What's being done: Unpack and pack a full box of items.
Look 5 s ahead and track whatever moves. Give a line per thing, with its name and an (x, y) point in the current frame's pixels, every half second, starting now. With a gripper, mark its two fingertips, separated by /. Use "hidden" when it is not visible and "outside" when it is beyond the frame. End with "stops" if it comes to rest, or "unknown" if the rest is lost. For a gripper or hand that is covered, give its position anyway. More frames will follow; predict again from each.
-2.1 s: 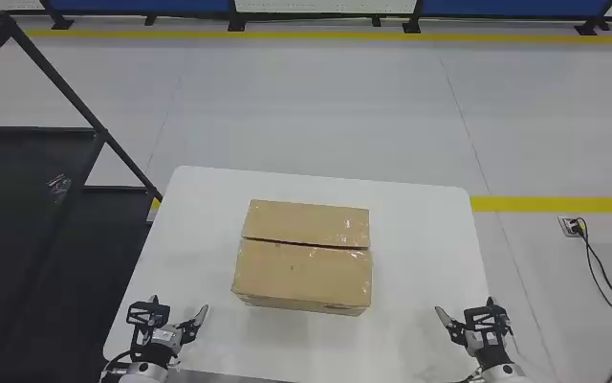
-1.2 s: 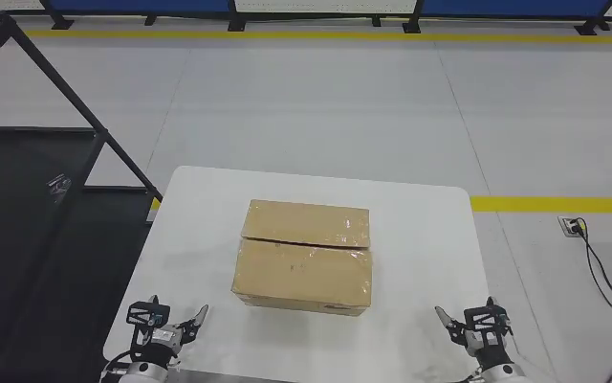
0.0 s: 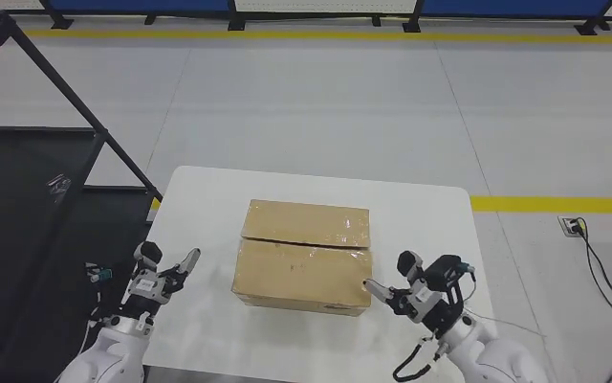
robot's left gripper: (145, 245)/(198, 251) (158, 241)/(199, 249) (167, 243)/(210, 255) (196, 275)/(234, 311) (205, 281)/(243, 317) (207, 281)/(245, 317) (203, 282)/(242, 317) (206, 285)/(245, 322) (208, 285)/(248, 322) (206, 288)/(246, 323) (203, 282)/(244, 315)
robot's right gripper: (363, 286)/(403, 255) (359, 269)/(375, 251) (376, 307)/(365, 268) outside/(352, 329) (377, 333)/(359, 293) (355, 257)/(346, 273) (349, 211)/(341, 231) (344, 178)/(347, 194) (345, 157)/(346, 182) (334, 150)/(348, 182) (314, 151)/(320, 178)

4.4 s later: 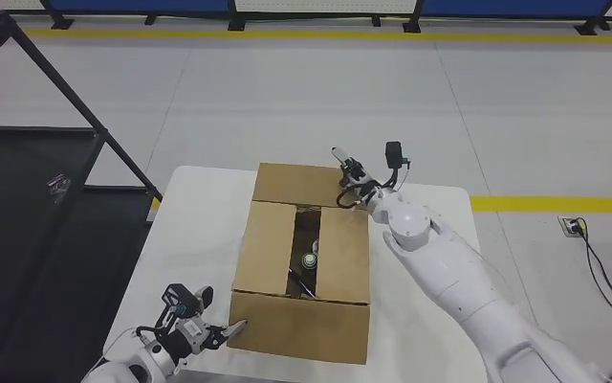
robot's left gripper: (206, 287)/(246, 322) (207, 286)/(247, 321) (165, 270)/(208, 296) (168, 272)/(210, 300) (185, 276)/(229, 309) (190, 262)/(240, 282) (172, 258)/(220, 269) (152, 261)/(199, 266) (146, 260)/(194, 262) (146, 265)/(194, 261) (147, 269)/(196, 264)
robot's right gripper: (334, 147)/(347, 178) (327, 143)/(334, 174) (276, 207)/(300, 223) (266, 220)/(293, 238) (267, 186)/(276, 216) (235, 182)/(243, 210) (233, 175)/(244, 201) stops

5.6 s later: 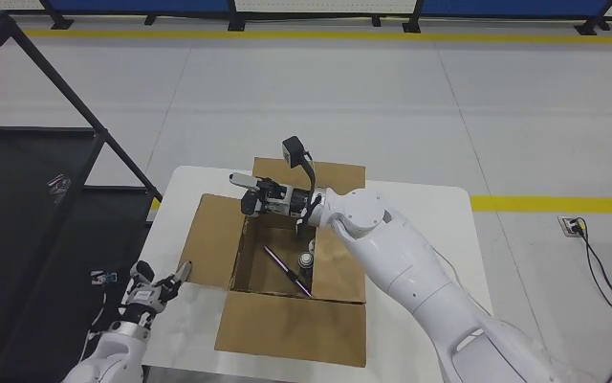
robot's left gripper: (140, 266)/(191, 263) (122, 249)/(185, 261) (210, 243)/(263, 273) (266, 245)/(309, 267) (294, 265)/(329, 279) (324, 266)/(353, 269) (345, 247)/(377, 259) (378, 255)/(417, 266) (386, 242)/(424, 252) (275, 213)/(289, 227) (177, 245)/(165, 264)
robot's right gripper: (233, 175)/(244, 201) (234, 178)/(244, 203) (324, 188)/(315, 187) (419, 217)/(396, 212) (417, 219)/(392, 211) (446, 228)/(417, 223) (482, 229)/(442, 221) (562, 263)/(504, 246) (567, 263)/(506, 243) (442, 228)/(436, 200) (340, 231)/(370, 203)

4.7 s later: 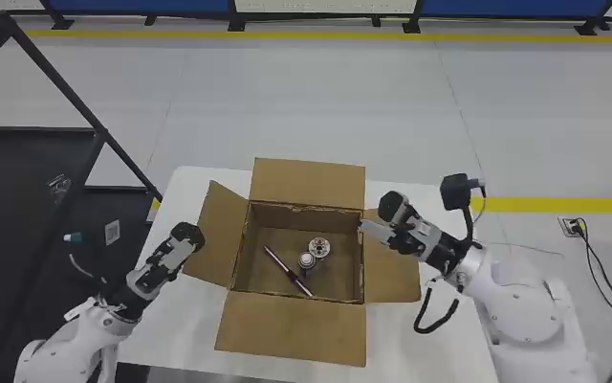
small blue spray can: (306, 264) (306, 264) (306, 264) (306, 264) (305, 262) (311, 254) (363, 225) (440, 246) (455, 262) stops
ribbed metal cylinder: (318, 251) hidden hidden hidden hidden (298, 236) stops
robot's left gripper: (197, 228)/(191, 244) (177, 246)/(165, 264) (164, 241)/(150, 236) stops
robot's right gripper: (361, 227)/(384, 199) (329, 239)/(362, 207) (285, 278)/(324, 232) (289, 276)/(322, 241) (295, 270)/(311, 253) (299, 252)/(310, 242) (342, 220)/(356, 211) (445, 237)/(462, 238) (453, 255)/(468, 258) (444, 256)/(472, 261) (437, 227)/(498, 241)

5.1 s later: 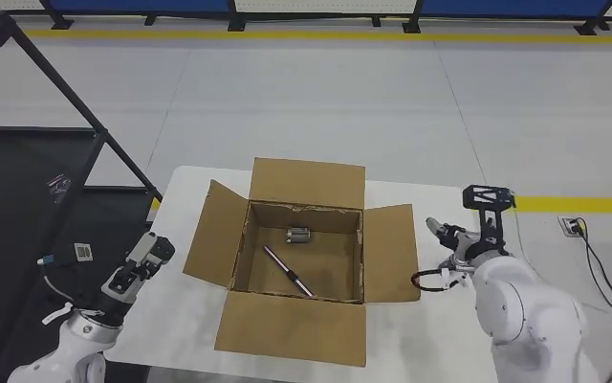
ribbed metal cylinder: (298, 236) (298, 236) hidden hidden hidden hidden hidden (282, 236) (281, 237) (284, 243) (279, 251)
robot's left gripper: (165, 241)/(150, 236) (144, 243)/(122, 239) (140, 249)/(119, 246) stops
robot's right gripper: (424, 221)/(490, 228) (286, 251)/(335, 214) (262, 251)/(298, 232) (263, 249)/(312, 231) (277, 242)/(304, 235) (285, 236)/(295, 234) (287, 234)/(288, 234) (276, 230)/(277, 230) (282, 240)/(282, 240) (287, 242)/(288, 242) (286, 248)/(286, 248)

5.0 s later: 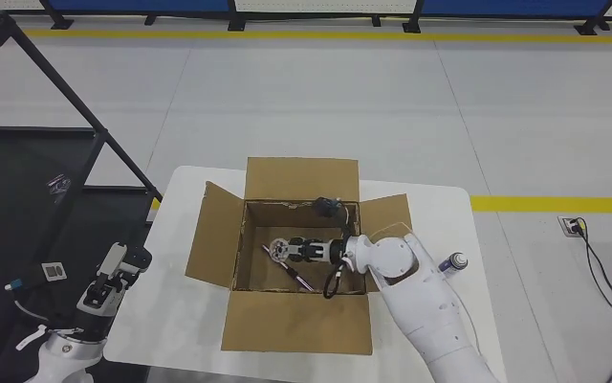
ribbed metal cylinder: (279, 251) (286, 249) (292, 252) (286, 255) stops
robot's right gripper: (286, 248)/(286, 248) (290, 247)/(291, 247) (297, 248)/(297, 248) (286, 246)/(302, 250) (268, 243)/(298, 237) (264, 245)/(304, 233) (264, 245)/(304, 233) (263, 246)/(303, 231) (263, 243)/(306, 217) (261, 248)/(302, 213) (267, 251)/(306, 212)

